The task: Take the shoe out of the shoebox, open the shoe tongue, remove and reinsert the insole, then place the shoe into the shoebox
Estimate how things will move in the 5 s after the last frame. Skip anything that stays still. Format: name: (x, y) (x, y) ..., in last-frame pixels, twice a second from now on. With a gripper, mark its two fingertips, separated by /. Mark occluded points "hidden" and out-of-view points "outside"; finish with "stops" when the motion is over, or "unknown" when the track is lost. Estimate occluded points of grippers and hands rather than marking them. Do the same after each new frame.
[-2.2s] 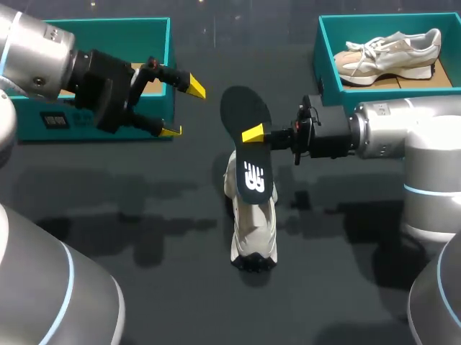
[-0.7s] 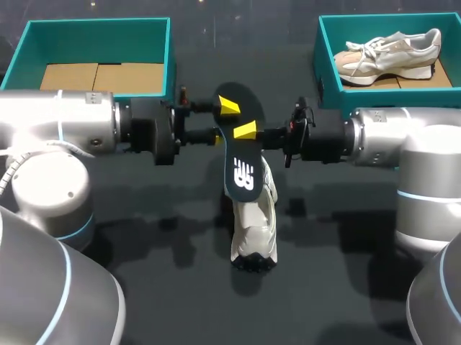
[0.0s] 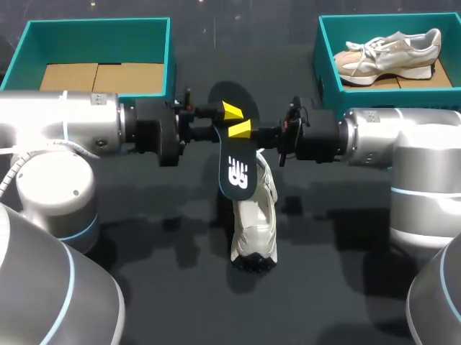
black insole with blue underside: (236, 140) (236, 141) (223, 143) (207, 155) (197, 164) (197, 164) (199, 164) (201, 164) (222, 182) (243, 200) (254, 207)
robot's left gripper: (241, 117)/(238, 129) (242, 123)/(241, 125) (235, 122)/(234, 125) (211, 133)/(211, 135) (204, 148)/(204, 150) (207, 155)/(206, 157) (205, 150)/(205, 153) (212, 162)/(211, 165) (241, 191)/(241, 194) (254, 204)/(254, 207) (257, 199)/(257, 202)
robot's right gripper: (228, 133)/(228, 136) (228, 134)/(228, 136) (239, 126)/(238, 147) (268, 121)/(266, 152) (266, 146)/(270, 160) (270, 164)/(275, 156) (273, 169)/(279, 151) (282, 186)/(287, 155) (302, 214)/(300, 173) (295, 224)/(294, 184) (293, 229)/(288, 189)

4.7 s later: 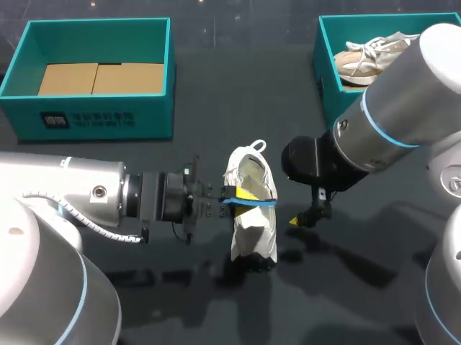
black insole with blue underside: (251, 207) (256, 206) (260, 206) (261, 206) (260, 208) (259, 211) (259, 214) stops
robot's left gripper: (255, 204)/(255, 207) (262, 205)/(262, 208) (268, 201)/(268, 204) (270, 203)/(270, 206) (269, 205)/(269, 207) (271, 212)/(271, 215) (269, 212)/(269, 215) stops
robot's right gripper: (294, 224)/(292, 184) (290, 234)/(284, 195) (283, 239)/(277, 201) (285, 234)/(281, 199) (282, 237)/(276, 202) (280, 238)/(274, 203) (280, 238)/(274, 203) stops

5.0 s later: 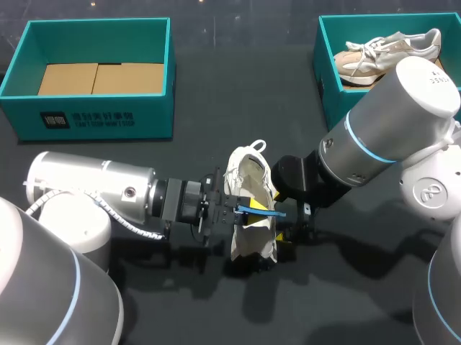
black insole with blue underside: (257, 215) (257, 214) (255, 212) (254, 212) (253, 211) (254, 208) (255, 206) (256, 206) (256, 206) (256, 210) (255, 204)
robot's left gripper: (267, 215)/(267, 218) (266, 214)/(265, 217) (263, 214)/(263, 217) (262, 211)/(261, 214) (259, 211)/(259, 213) (256, 208)/(256, 210) (258, 206)/(258, 208) (262, 201)/(262, 207) (268, 199)/(268, 208) (266, 209)/(266, 212) (263, 205)/(263, 208)

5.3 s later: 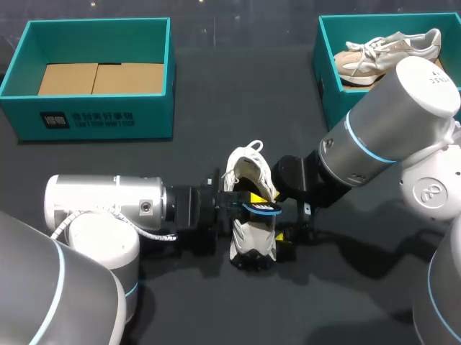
robot's left gripper: (265, 205)/(265, 207) (268, 199)/(268, 211) (266, 211)/(266, 214) (265, 208)/(265, 211) (270, 203)/(269, 210) (265, 209)/(265, 212) (264, 209)/(264, 211) (269, 202)/(268, 211) (263, 216)/(263, 218) (262, 209)/(261, 212) (270, 204)/(267, 217)

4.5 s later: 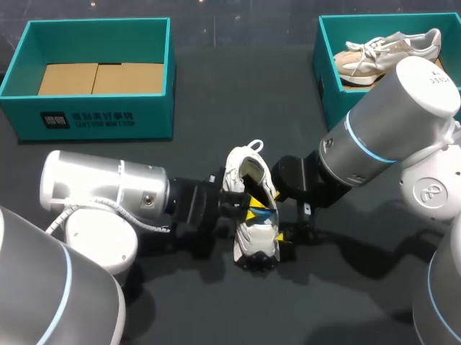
robot's left gripper: (262, 209)/(261, 212) (270, 204)/(267, 217) (263, 218)/(262, 220) (270, 212)/(269, 216) (266, 212)/(263, 222) (261, 220)/(261, 222) (265, 209)/(261, 221) (257, 206)/(252, 220) (237, 203)/(230, 216) (211, 191)/(204, 204) (198, 190)/(190, 200)
robot's right gripper: (279, 241)/(277, 205) (278, 241)/(277, 205) (278, 241)/(277, 205) (279, 241)/(277, 205) (278, 241)/(277, 205) (278, 241)/(277, 205) (278, 241)/(277, 205) (288, 241)/(287, 205) (319, 240)/(317, 204) (327, 240)/(324, 204) (348, 244)/(347, 207)

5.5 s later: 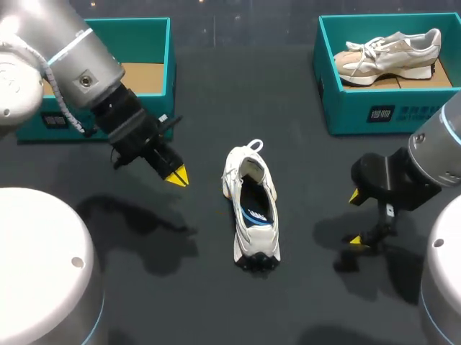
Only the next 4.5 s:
robot's left gripper: (185, 185)/(185, 185) (201, 181)/(201, 181) (224, 182)/(224, 182) (244, 201)/(244, 201) (251, 222)/(251, 222) (250, 230)/(250, 230) (259, 233)/(259, 233) (254, 242)/(254, 242) (267, 237)/(267, 237) (249, 222)/(249, 222)

